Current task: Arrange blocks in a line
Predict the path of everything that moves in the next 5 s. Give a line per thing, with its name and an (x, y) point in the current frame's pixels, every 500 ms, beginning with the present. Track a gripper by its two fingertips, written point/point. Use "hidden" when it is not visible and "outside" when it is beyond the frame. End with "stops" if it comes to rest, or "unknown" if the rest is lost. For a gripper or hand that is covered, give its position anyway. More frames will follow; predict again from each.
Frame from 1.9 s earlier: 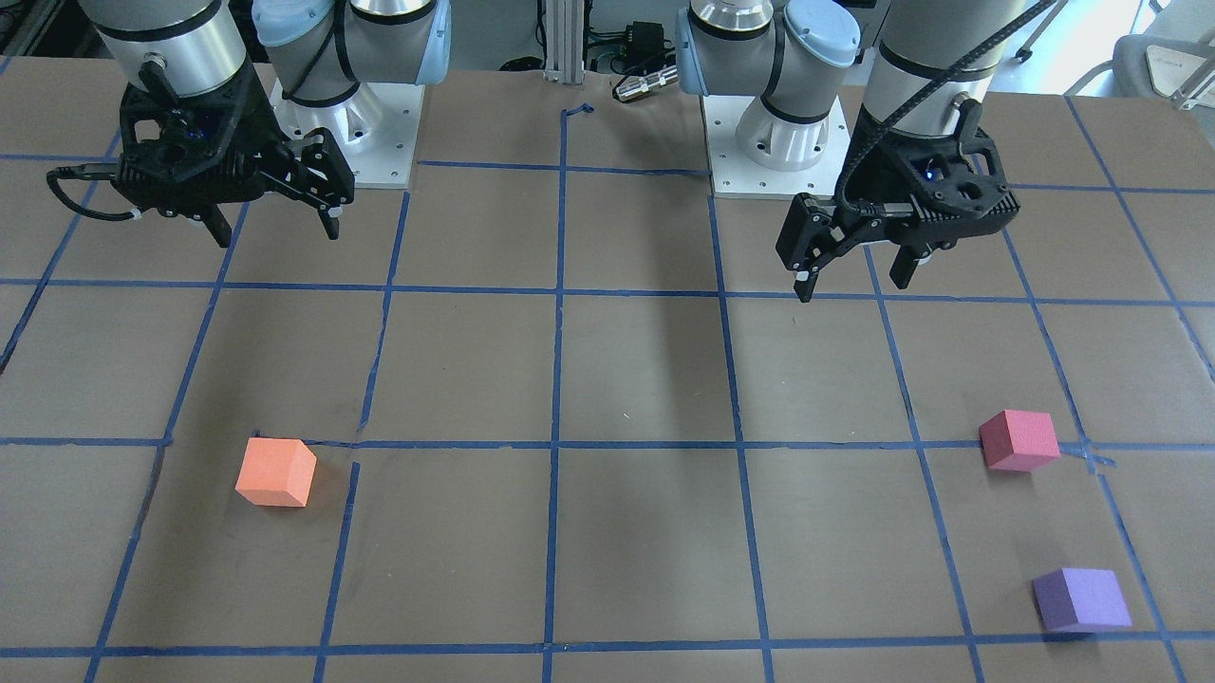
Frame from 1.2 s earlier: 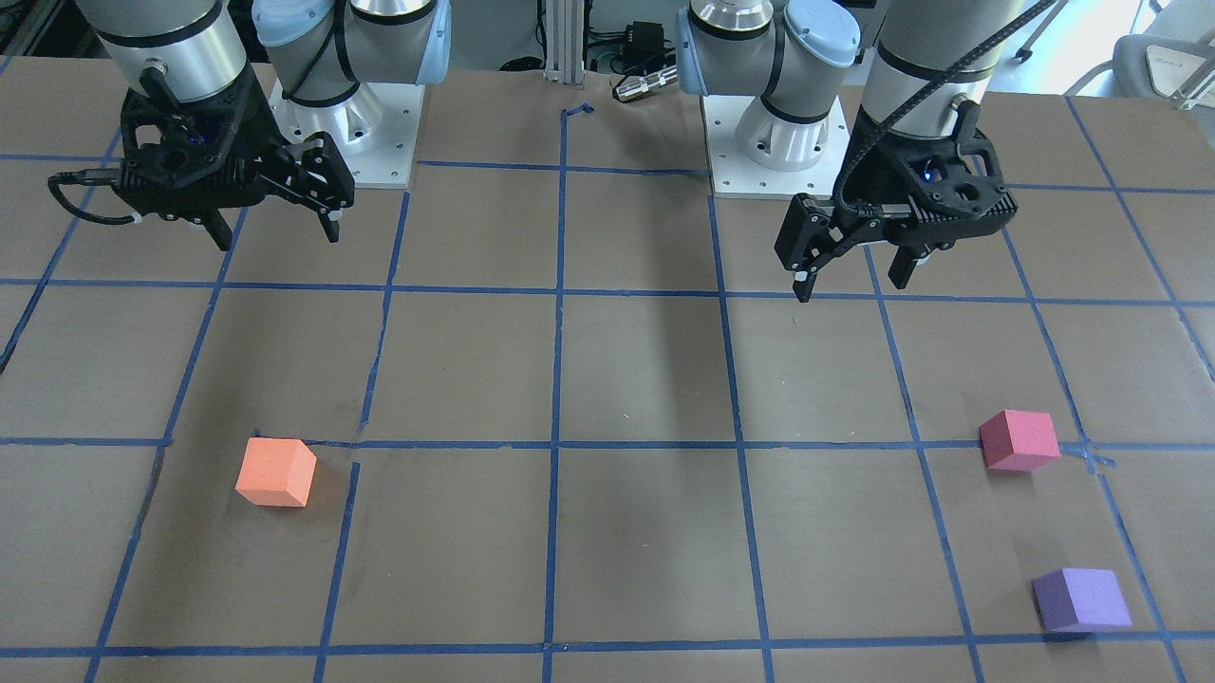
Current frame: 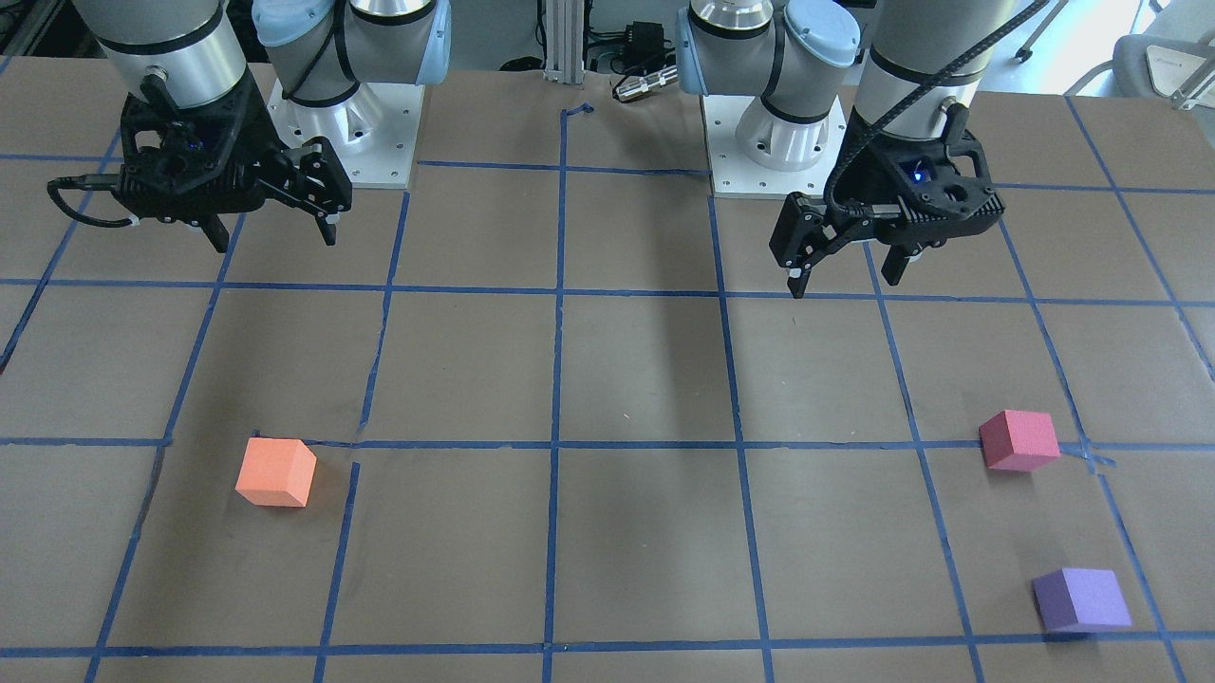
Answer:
robot's right gripper: (328, 240)/(229, 246) (326, 239)/(227, 242) (326, 239)/(230, 234) (326, 243)/(231, 238) (308, 246)/(211, 237) (301, 260)/(204, 250) (293, 297)/(200, 292) (292, 362)/(205, 365) (294, 424)/(212, 425) (302, 460)/(224, 456) (301, 470)/(226, 465)

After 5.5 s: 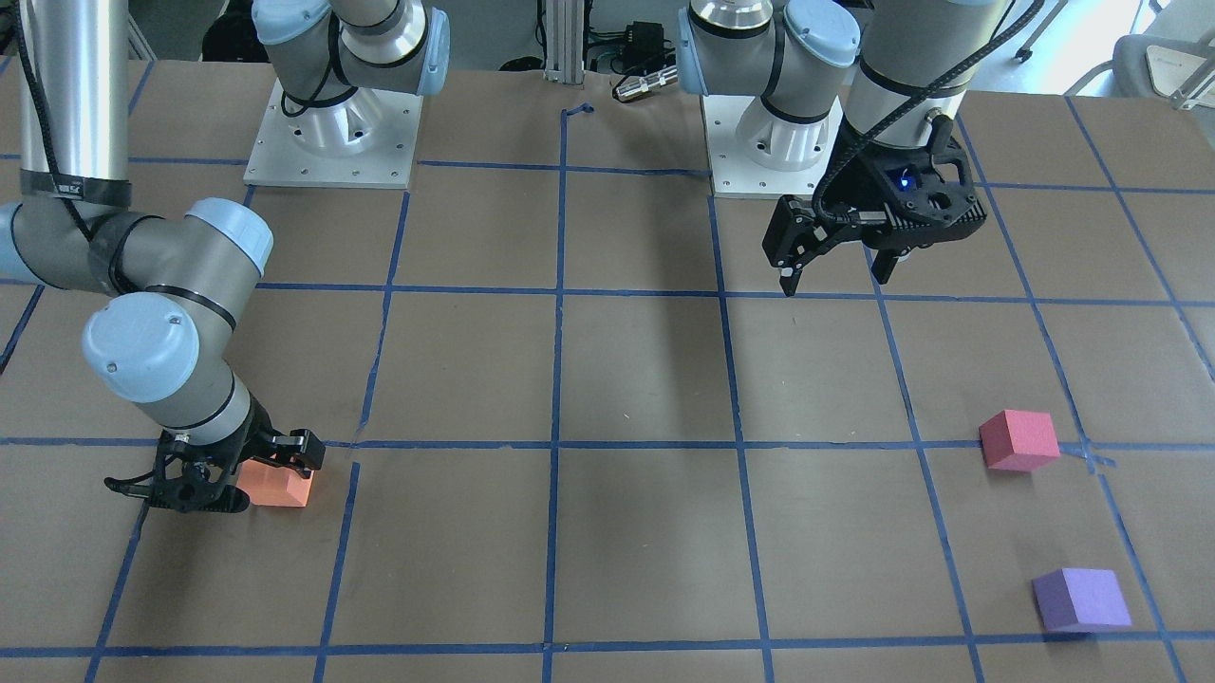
orange block: (277, 472) (269, 483) (358, 495) (459, 507) (539, 514) (587, 514) (600, 514) stops
robot's left gripper: (872, 280)/(789, 291) (872, 280)/(789, 291) (872, 280)/(789, 291) (873, 280)/(789, 291) (873, 279)/(789, 291) (875, 279)/(790, 290) (887, 296)/(801, 307) (914, 321)/(825, 332) (939, 329)/(845, 343) (875, 412)/(790, 422) (760, 487)/(681, 491)
robot's right gripper: (306, 471)/(234, 466) (296, 480)/(252, 477) (333, 486)/(284, 483) (472, 500)/(423, 499) (579, 511)/(533, 511) (613, 507)/(570, 507) (633, 511)/(570, 512) (619, 497)/(540, 497) (490, 441)/(397, 443) (382, 323)/(287, 325) (352, 291)/(254, 288)

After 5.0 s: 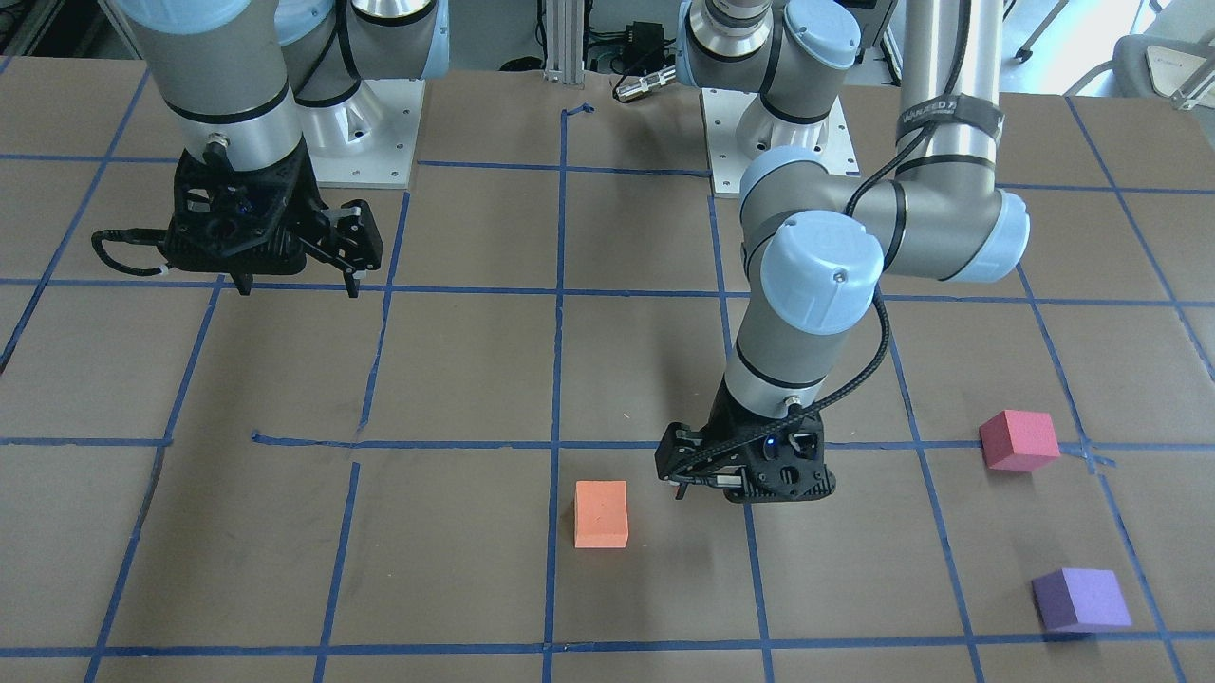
orange block: (600, 514) (600, 514) (601, 517) (638, 527) (709, 546) (780, 564) (887, 563) (1007, 556) (1074, 545) (1080, 533) (1069, 522)
robot's left gripper: (762, 486)/(683, 490) (694, 511)/(619, 514) (649, 520)/(576, 526) (631, 512)/(563, 520) (633, 523)/(590, 528) (764, 559)/(721, 562) (945, 577)/(901, 579) (1041, 561)/(997, 562) (1077, 549)/(1035, 550) (1088, 532)/(1048, 533) (1073, 525)/(1035, 526)
robot's right gripper: (353, 292)/(254, 289) (363, 268)/(266, 271) (347, 240)/(250, 245) (340, 232)/(243, 236) (341, 223)/(244, 225) (341, 225)/(246, 225) (340, 226)/(244, 226) (340, 226)/(245, 226) (318, 229)/(220, 224) stops

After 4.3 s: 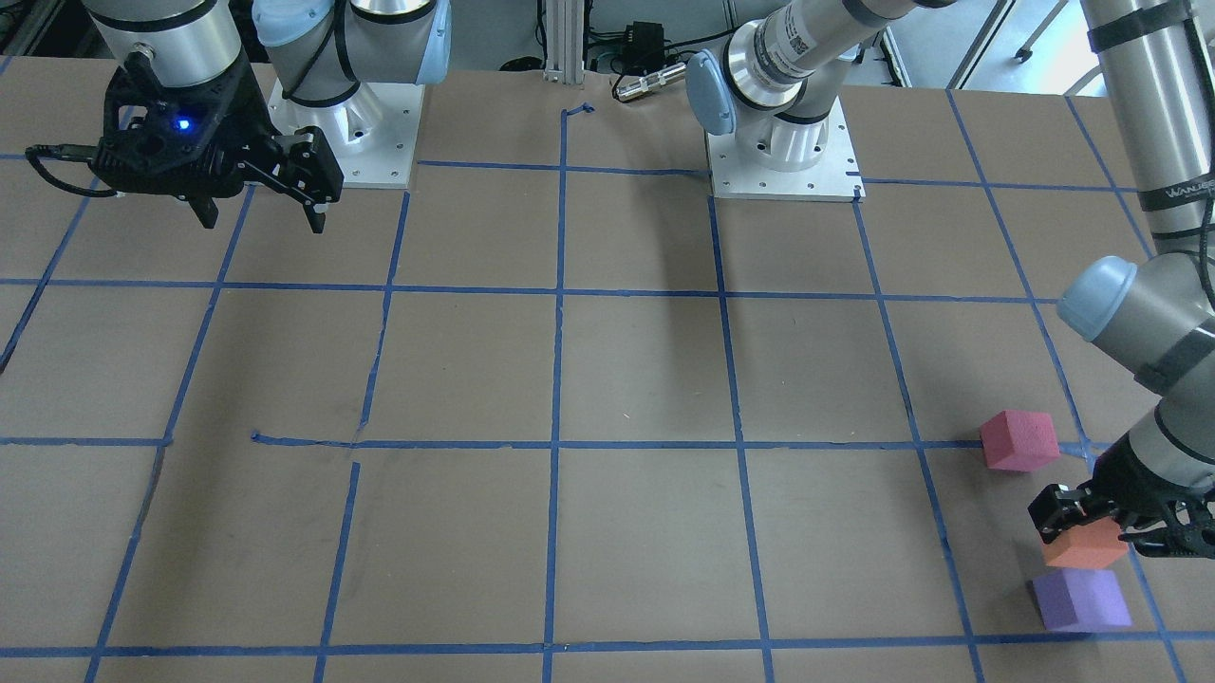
orange block: (1084, 537) (1074, 527) (1063, 519) (1051, 517) stops
robot's left gripper: (1084, 540)/(1043, 540) (1084, 528)/(1045, 529) (1057, 521)/(1020, 522) (1045, 520)/(1004, 521) (1072, 513)/(1007, 513) (1037, 498)/(963, 495) (927, 466)/(846, 469) (881, 405)/(789, 405) (869, 334)/(773, 333) (929, 296)/(835, 302) (934, 280)/(840, 287)

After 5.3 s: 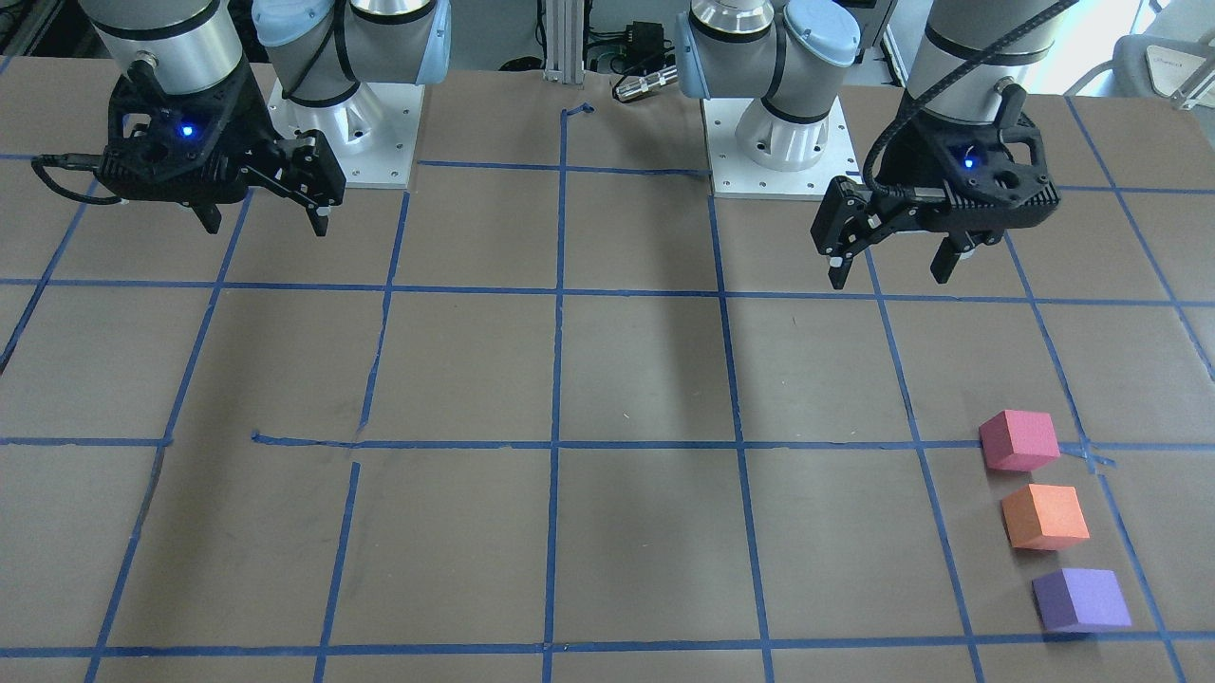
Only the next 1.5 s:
robot's left gripper: (930, 279)/(837, 285) (914, 275)/(824, 281) (910, 262)/(820, 268) (909, 261)/(820, 266)

